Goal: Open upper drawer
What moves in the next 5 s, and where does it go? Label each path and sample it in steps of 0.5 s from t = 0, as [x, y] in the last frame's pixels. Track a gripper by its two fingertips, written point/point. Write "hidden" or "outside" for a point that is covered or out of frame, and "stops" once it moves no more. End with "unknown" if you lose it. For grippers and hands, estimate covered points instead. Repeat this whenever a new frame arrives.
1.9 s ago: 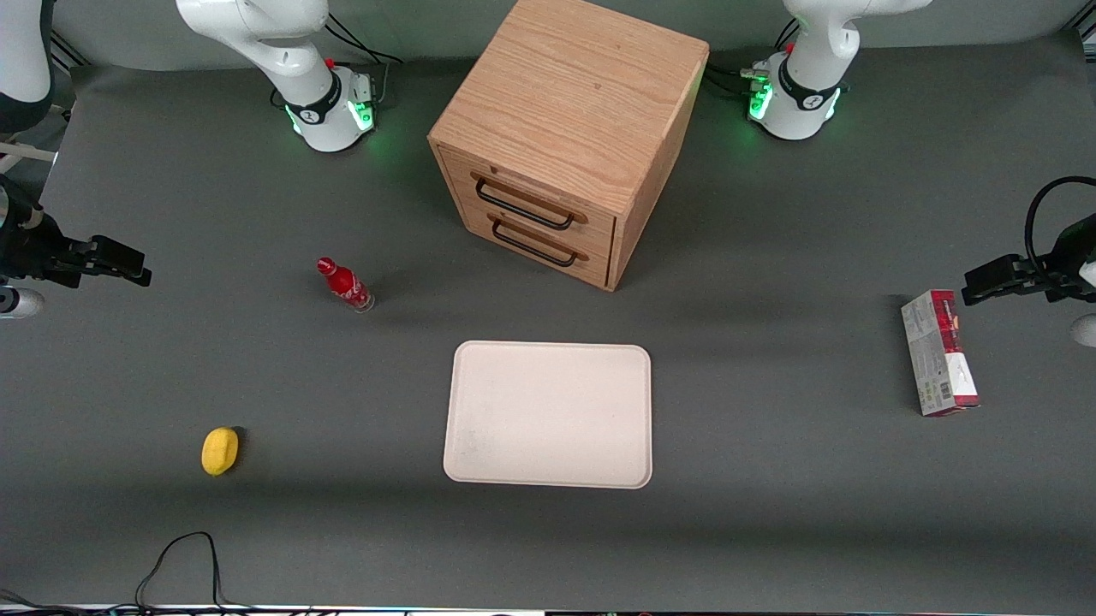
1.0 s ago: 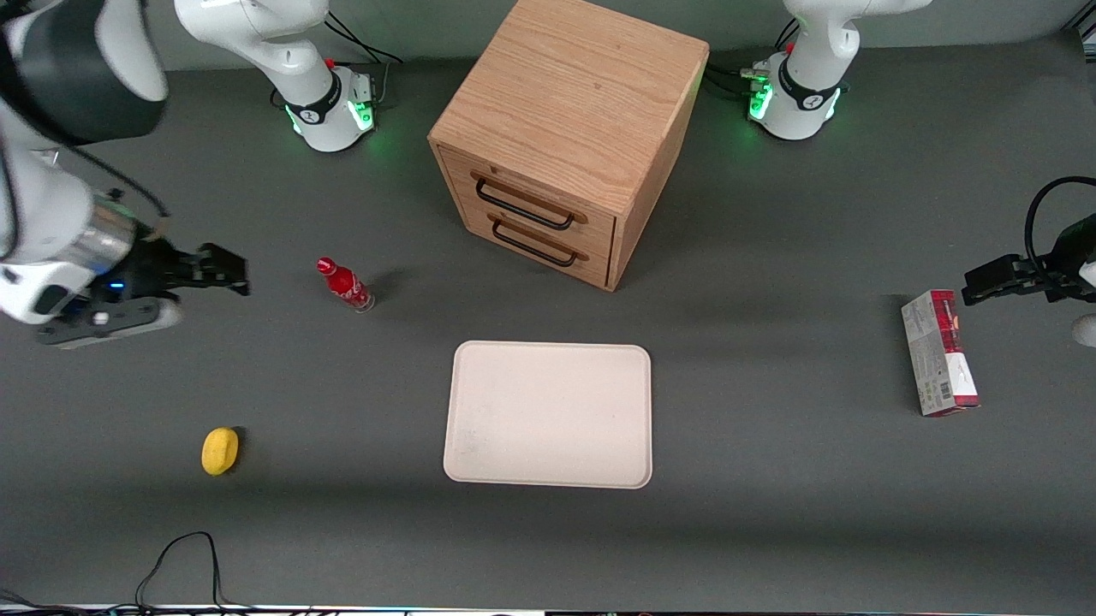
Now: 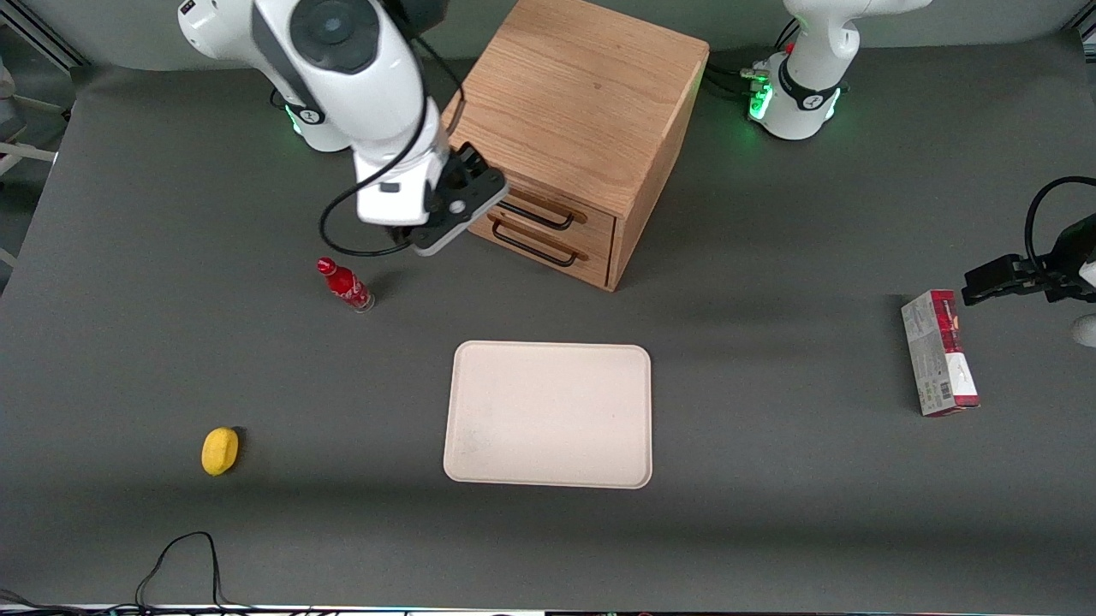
upper wooden drawer with black handle: [555, 145] [555, 145] [555, 145] [555, 145] [555, 145] [555, 145] [555, 145] [555, 146] [554, 148] [553, 150] [545, 166]
gripper: [425, 240]/[475, 200] [478, 224]/[512, 175] [475, 236]/[503, 184] [482, 231]/[507, 177] [487, 246]/[511, 194] [495, 256]/[518, 206] [496, 260]/[519, 212] [499, 259]/[520, 210] [505, 260]/[523, 211] [505, 267]/[524, 219] [487, 284]/[511, 238]

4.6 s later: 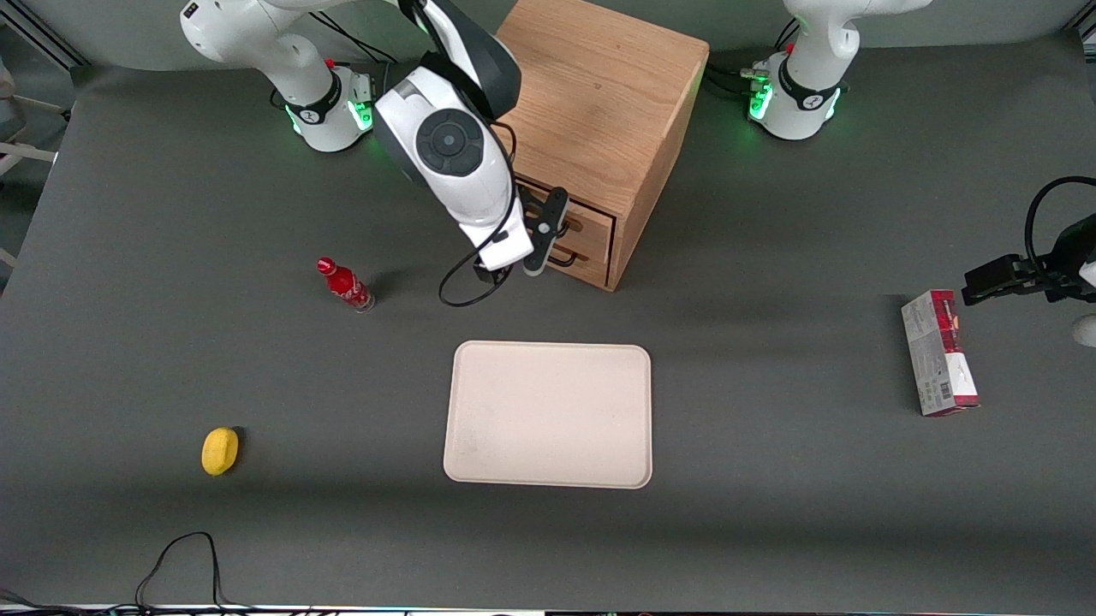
upper wooden drawer with black handle: [553, 151] [543, 169] [533, 187] [522, 205] [510, 227] [500, 244] [492, 257] [487, 265] stops
gripper: [501, 271]/[521, 223] [484, 287]/[509, 241] [463, 309]/[492, 264] [452, 330]/[483, 286] [440, 358]/[474, 314] [423, 375]/[459, 330] [408, 392]/[445, 348] [402, 399]/[440, 356] [398, 401]/[436, 358] [364, 395]/[409, 346] [249, 346]/[313, 304]

